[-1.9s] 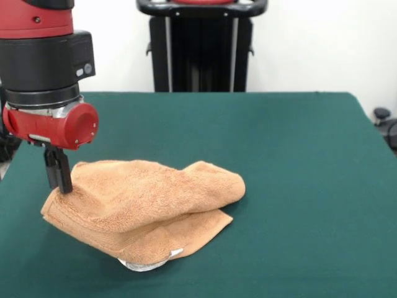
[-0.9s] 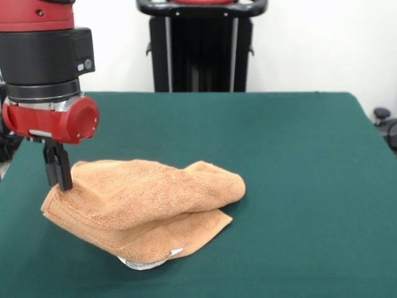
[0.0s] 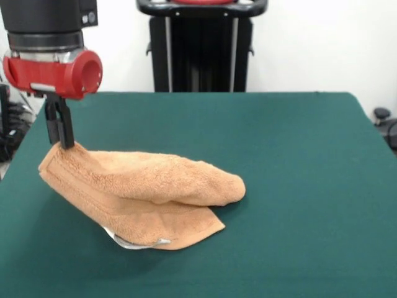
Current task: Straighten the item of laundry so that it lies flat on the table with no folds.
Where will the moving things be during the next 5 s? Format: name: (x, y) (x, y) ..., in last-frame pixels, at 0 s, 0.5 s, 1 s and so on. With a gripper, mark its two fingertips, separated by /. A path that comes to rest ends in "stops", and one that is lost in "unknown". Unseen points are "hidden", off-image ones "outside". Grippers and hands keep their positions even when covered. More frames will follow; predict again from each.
orange towel: (144, 191) (139, 186) (141, 187) (141, 186) (131, 182) (110, 161) (89, 124) (72, 107) (89, 110) (122, 123) (141, 138)
gripper: (66, 149)/(66, 149) (64, 133)/(64, 133) (73, 134)/(73, 134) (81, 133)/(81, 133) (87, 115)/(87, 115) (91, 64)/(91, 64) (68, 3)/(68, 3) outside outside outside (153, 9)/(153, 9)

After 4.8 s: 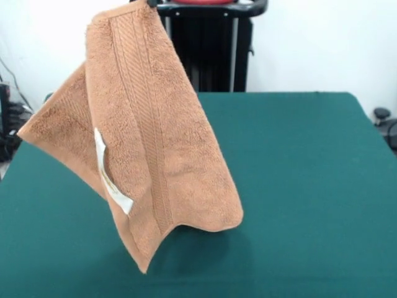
orange towel: (141, 137) (142, 141) (139, 145) (146, 152) (172, 162) (183, 162) (186, 160) (193, 160) (210, 168) (241, 178) (259, 185)
gripper: (153, 12)/(153, 12) (141, 18)/(141, 18) (150, 30)/(150, 30) (206, 43)/(206, 43) (227, 49)/(227, 49) (229, 53)/(229, 53) (231, 50)/(231, 50) (248, 63)/(248, 63) (276, 102)/(276, 102) (304, 143)/(304, 143) (334, 175)/(334, 175)

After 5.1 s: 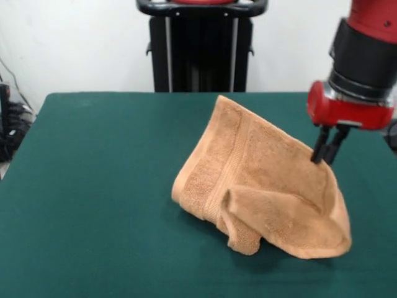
orange towel: (261, 186) (272, 186) (277, 186) (278, 188) (280, 191) (285, 199) (293, 210) (295, 220) (294, 227) (300, 230) (300, 230)
gripper: (316, 158)/(316, 158) (339, 183)/(339, 183) (354, 200)/(354, 200) (354, 200)/(354, 200) (352, 214)/(352, 214) (361, 228)/(361, 228) (378, 223)/(378, 223) outside outside/(396, 197) outside/(388, 197) outside/(372, 189)

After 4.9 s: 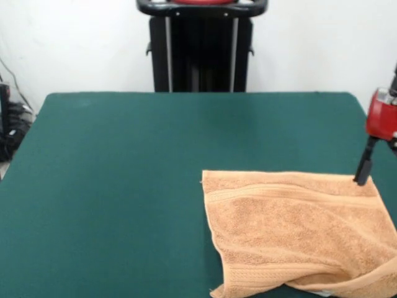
gripper: outside/(370, 189) (319, 195)/(282, 180) (186, 161)/(157, 146) (172, 122)/(142, 108) (177, 111)/(145, 98) (196, 122)/(166, 109) (201, 129)/(173, 116) (203, 132)/(176, 119) (203, 142)/(175, 129) (210, 147)/(182, 134) (225, 163)/(196, 150)

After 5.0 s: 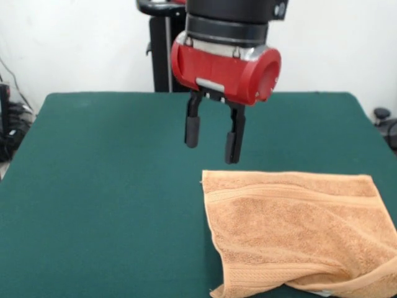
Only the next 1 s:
gripper: (223, 157)/(194, 144) (225, 181)/(198, 167) (226, 185)/(200, 171)

